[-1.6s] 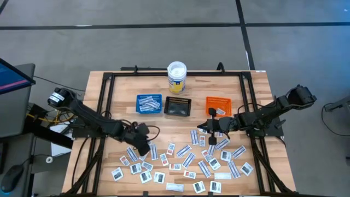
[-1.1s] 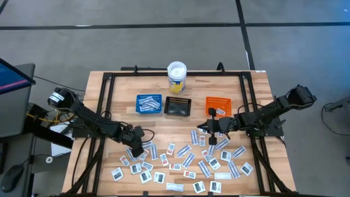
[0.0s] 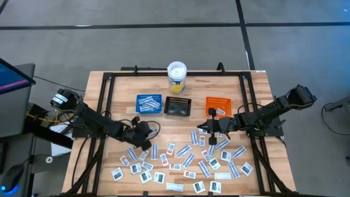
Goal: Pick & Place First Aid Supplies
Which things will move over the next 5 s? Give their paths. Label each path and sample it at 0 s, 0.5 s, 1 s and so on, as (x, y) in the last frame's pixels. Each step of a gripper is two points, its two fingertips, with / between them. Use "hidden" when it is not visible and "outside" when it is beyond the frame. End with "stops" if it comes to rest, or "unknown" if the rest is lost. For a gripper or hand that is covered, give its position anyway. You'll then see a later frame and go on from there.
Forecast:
long blue-striped bandage: (151, 134) (152, 117) (152, 104) stops
long blue-striped bandage: (154, 152) (154, 152) (154, 152) (154, 152) (154, 152) (157, 142) (159, 128) (153, 101) (152, 102) stops
robot's left gripper: (153, 131)/(153, 131) (154, 100)/(154, 100) (151, 102)/(152, 105) (161, 126)/(162, 130) (157, 146)/(157, 150) (158, 142)/(158, 144) (161, 125)/(161, 125) (154, 98)/(154, 98) (149, 98)/(150, 99) (152, 105)/(154, 107) (156, 127)/(158, 129)

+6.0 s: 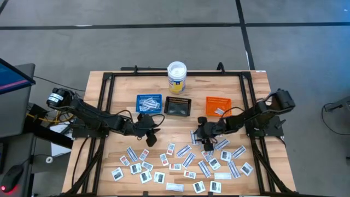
long blue-striped bandage: (194, 137) (190, 133) (180, 127) (175, 124) (176, 123) (176, 122) (175, 122) (174, 121) (172, 117) (158, 108) (143, 103)
robot's left gripper: (159, 126)/(160, 129) (159, 126)/(160, 129) (160, 124)/(162, 127) (170, 125)/(172, 128) (173, 127)/(174, 130) (173, 122)/(174, 125) (173, 123)/(174, 125) (174, 125)/(174, 125) (173, 126)/(173, 126) (158, 109)/(158, 109) (146, 104)/(147, 104)
robot's right gripper: (194, 140)/(193, 134) (190, 135)/(190, 133) (179, 125)/(179, 125) (175, 123)/(175, 123) (177, 121)/(177, 121) (177, 123)/(177, 123) (175, 122)/(175, 122) (174, 123)/(174, 122) (178, 123)/(178, 119) (189, 125)/(189, 121) (186, 123)/(187, 119)

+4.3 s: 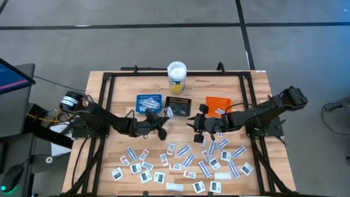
long blue-striped bandage: (169, 112) (143, 103) (142, 102) (146, 104) stops
small red-and-white ointment packet: (171, 149) (171, 149) (171, 149) (171, 149) (171, 149) (171, 149) (171, 148) (172, 146) (174, 143) stops
robot's left gripper: (169, 117)/(169, 117) (146, 108)/(147, 108) (147, 102)/(148, 103) (154, 103)/(156, 104) stops
robot's right gripper: (187, 123)/(187, 119) (188, 126)/(188, 122) (184, 125)/(185, 121) (177, 132)/(177, 129) (173, 145)/(172, 141) (172, 146)/(172, 143) (174, 146)/(174, 143) (175, 140)/(175, 139) (179, 136)/(179, 136) (177, 141)/(176, 137) (173, 146)/(172, 139)

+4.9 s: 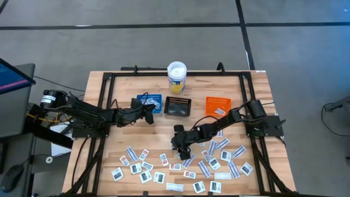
small red-and-white ointment packet: (174, 144) (175, 139) hidden hidden hidden (213, 106) stops
robot's right gripper: (172, 148)/(171, 141) (174, 140)/(174, 137) (180, 133)/(180, 133) (208, 102)/(208, 102) (212, 104)/(213, 103) (205, 119)/(206, 116) (204, 138)/(204, 135) (204, 140)/(204, 137) (214, 138)/(213, 135) (206, 138)/(205, 134) (202, 139)/(201, 134)

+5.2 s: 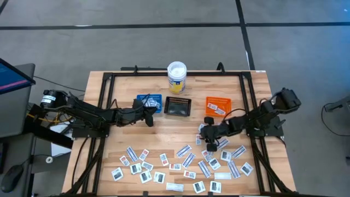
small red-and-white ointment packet: (199, 140) (201, 140) (213, 122) (219, 104) (220, 105) (221, 106) (221, 106) (221, 106) (221, 106) (221, 106) hidden
robot's right gripper: (200, 139)/(200, 135) (202, 135)/(202, 135) (218, 114)/(218, 114) (223, 101)/(223, 100) (208, 121)/(209, 118) (212, 150)/(211, 147) (209, 154)/(206, 147) (203, 154)/(200, 149) (203, 152)/(201, 150) (201, 132)/(201, 132) (224, 98)/(224, 98)

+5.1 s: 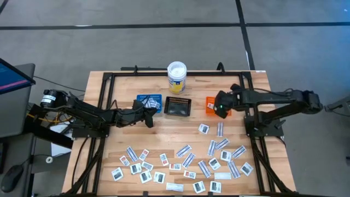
small red-and-white ointment packet: (164, 159) (164, 159) (164, 159) (164, 159) (164, 159) (164, 159) (164, 159) (164, 159) (165, 154) (166, 148) (167, 144)
robot's left gripper: (157, 109)/(158, 110) (157, 110)/(158, 111) (164, 125)/(165, 126) (176, 146)/(176, 148) (180, 142)/(180, 146) (177, 143)/(178, 146) (170, 145)/(170, 149) (162, 150)/(162, 153) (166, 156)/(165, 159) (166, 155)/(165, 158) (169, 138)/(169, 141)
robot's right gripper: (223, 100)/(223, 99) (210, 105)/(212, 102) (199, 117)/(199, 115) stops

